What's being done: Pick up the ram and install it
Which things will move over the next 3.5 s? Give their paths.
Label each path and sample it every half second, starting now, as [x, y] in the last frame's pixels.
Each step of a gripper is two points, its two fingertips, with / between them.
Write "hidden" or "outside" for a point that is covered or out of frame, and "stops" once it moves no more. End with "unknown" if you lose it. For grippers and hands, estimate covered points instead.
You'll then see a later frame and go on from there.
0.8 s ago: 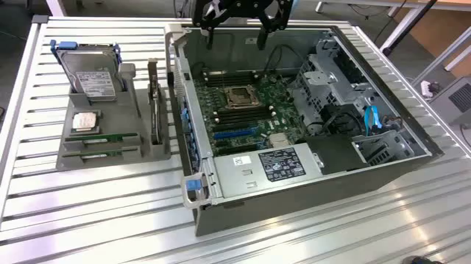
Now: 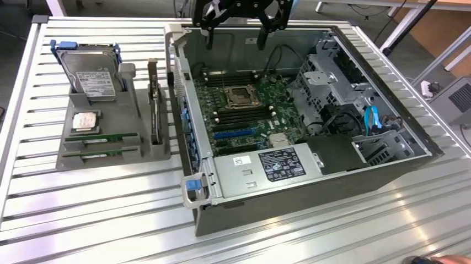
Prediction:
black two-finger gripper: [209, 49]/[261, 50] [207, 49]/[259, 50] [204, 49]/[256, 50] [199, 49]/[252, 51] [194, 50]/[247, 51] [188, 50]/[243, 52] [183, 52]/[238, 52] [178, 53]/[234, 53]

